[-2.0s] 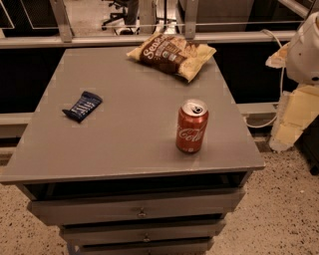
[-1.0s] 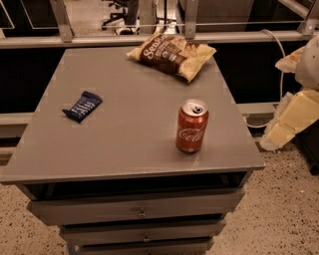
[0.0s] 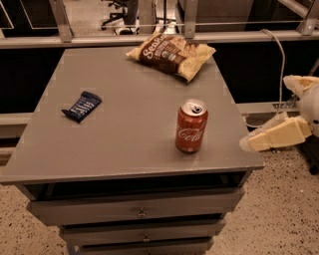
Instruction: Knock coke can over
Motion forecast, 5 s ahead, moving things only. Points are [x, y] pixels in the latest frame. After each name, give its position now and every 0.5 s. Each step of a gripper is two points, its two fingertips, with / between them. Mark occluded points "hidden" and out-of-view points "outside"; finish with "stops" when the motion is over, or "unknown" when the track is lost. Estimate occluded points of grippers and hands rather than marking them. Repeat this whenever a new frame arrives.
red Coca-Cola can: [192, 126] [192, 126] [192, 126] [192, 126] [192, 126] [192, 126] [192, 126] [192, 126] [189, 119] [186, 109] [178, 95]
robot gripper: [242, 145]/[285, 80] [230, 147]/[270, 85] [227, 147]/[266, 82] [216, 157]/[251, 96] [201, 168]/[227, 108] [192, 169]/[217, 109] [182, 164]/[210, 106] [173, 154]/[201, 103] [168, 140]/[193, 97] [166, 124]/[186, 88] [163, 112]/[173, 78]

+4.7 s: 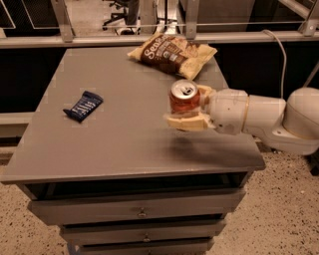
red Coca-Cola can: [184, 105] [175, 90] [166, 74] [161, 69] [164, 81] [167, 94] [169, 97] [168, 96] [168, 99] [168, 101] [166, 104]
robot gripper: [165, 119]/[183, 86] [161, 108]/[168, 74] [157, 98]/[152, 63] [157, 94]/[142, 61] [166, 104]/[147, 76] [175, 113]/[151, 91] [179, 115]/[152, 96] [180, 113]/[151, 96] [180, 115]/[150, 99] [181, 117]/[150, 102] [181, 120]/[147, 103]

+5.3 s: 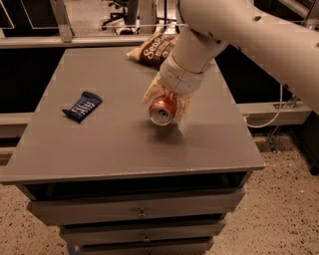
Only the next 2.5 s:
red Coca-Cola can: [165, 105] [182, 116] stops
robot gripper: [179, 121]/[143, 102] [200, 120]/[129, 90] [201, 120]/[131, 90] [206, 116]/[138, 81] [210, 112]/[145, 73] [213, 110]/[150, 67]

